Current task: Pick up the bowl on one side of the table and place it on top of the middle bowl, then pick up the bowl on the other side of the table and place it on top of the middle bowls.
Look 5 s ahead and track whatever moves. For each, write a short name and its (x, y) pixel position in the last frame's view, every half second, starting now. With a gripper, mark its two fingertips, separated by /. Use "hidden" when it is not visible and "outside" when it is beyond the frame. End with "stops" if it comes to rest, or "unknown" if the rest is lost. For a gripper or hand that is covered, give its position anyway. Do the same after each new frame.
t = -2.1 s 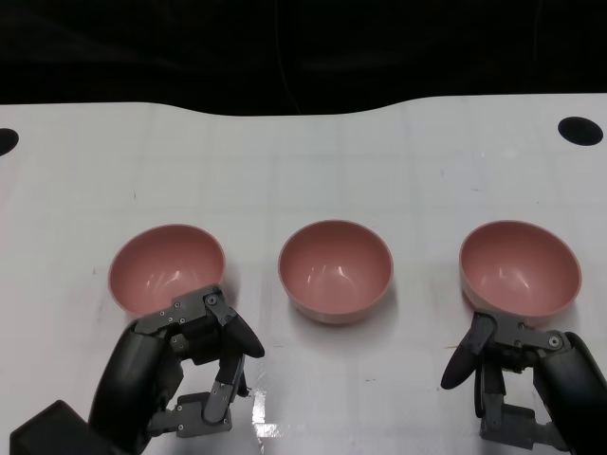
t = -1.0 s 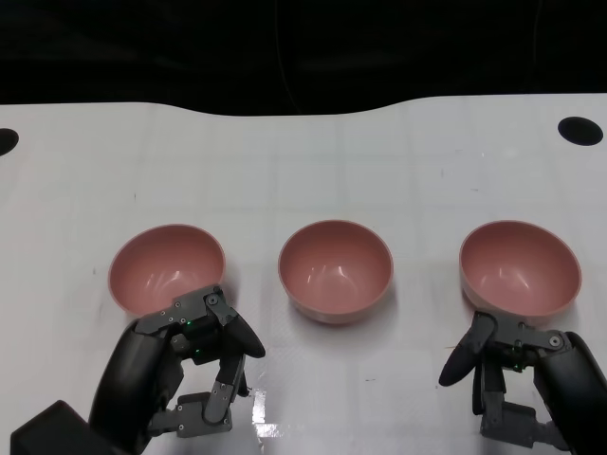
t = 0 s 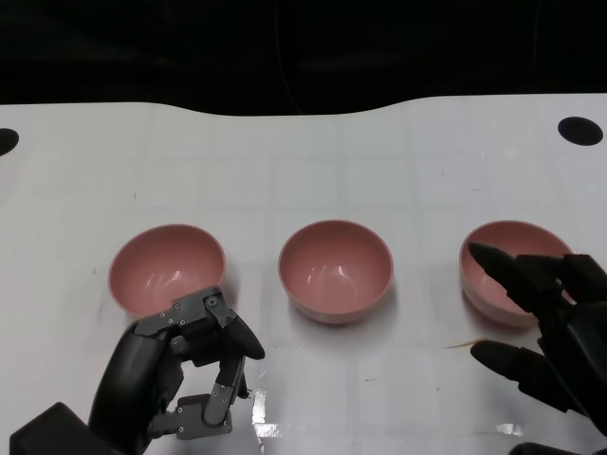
pink bowl: (520, 274) (520, 274) (525, 274) (497, 226) (385, 194) (339, 229) (338, 264) stops
left gripper: (247, 397)/(264, 357) (249, 397)/(266, 356) (250, 398)/(267, 357) (253, 397)/(270, 357) (251, 396)/(268, 355) (253, 402)/(271, 361) (256, 404)/(274, 364) (259, 403)/(276, 364) (256, 399)/(273, 359) (251, 373)/(264, 322) (242, 331)/(251, 254)
right gripper: (471, 350)/(469, 245) (484, 337)/(477, 248) (490, 340)/(487, 285) (454, 280)/(458, 243) (362, 261)/(361, 220) (334, 294)/(322, 254) (338, 323)/(320, 288) (341, 320)/(309, 263) (372, 335)/(340, 268) (416, 369)/(381, 313) (459, 397)/(418, 356)

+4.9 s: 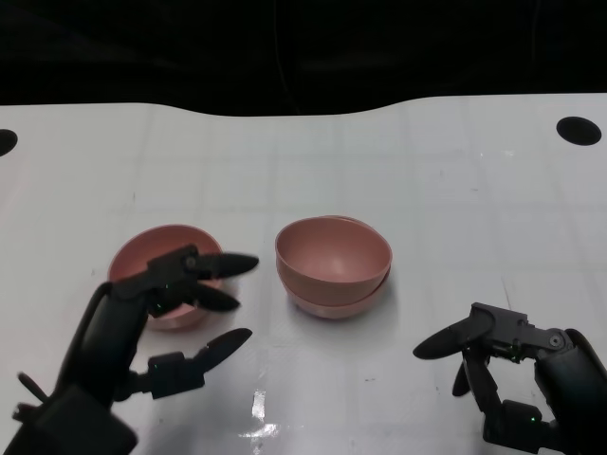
pink bowl: (334, 262) (334, 262) (334, 262) (334, 262) (334, 262) (334, 262) (336, 261) (346, 255) (356, 249) (354, 249) (350, 250)
pink bowl: (167, 276) (167, 276) (168, 270) (168, 263) (201, 219) (299, 183) (348, 217) (352, 233) (356, 249) (353, 253) (349, 253)
pink bowl: (335, 268) (335, 268) (335, 268) (335, 268) (335, 268) (335, 268) (337, 268) (346, 267) (356, 266) (354, 266) (350, 266)
left gripper: (251, 331)/(258, 261) (206, 331)/(223, 226) (193, 323)/(208, 241) (189, 312)/(197, 269) (217, 280)/(221, 248) (298, 251)/(304, 215) (332, 274)/(347, 242) (322, 272)/(347, 246) (311, 270)/(347, 250) (311, 278)/(351, 230) (313, 290)/(357, 204)
right gripper: (455, 394)/(414, 354) (474, 409)/(436, 366) (476, 410)/(439, 367) (473, 409)/(436, 366) (471, 409)/(434, 365) (470, 409)/(434, 368) (469, 413)/(435, 378) stops

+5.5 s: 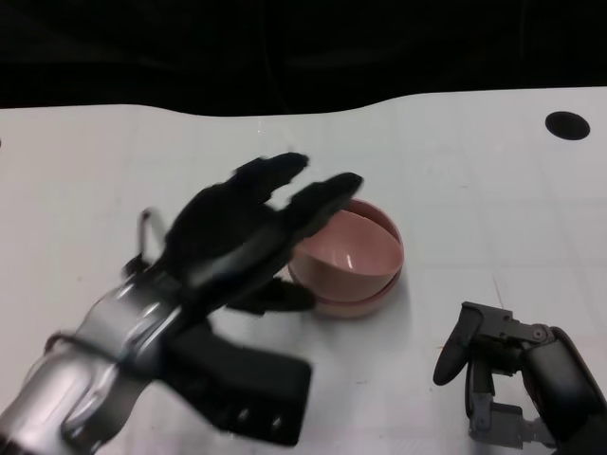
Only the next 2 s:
left gripper: (315, 301)/(362, 178) (291, 324)/(303, 173) (285, 337)/(284, 243) (260, 370)/(274, 300) (247, 388)/(264, 329)
right gripper: (469, 416)/(435, 383) (467, 416)/(432, 384) (468, 423)/(433, 390) (479, 423)/(449, 385) (475, 434)/(446, 394)

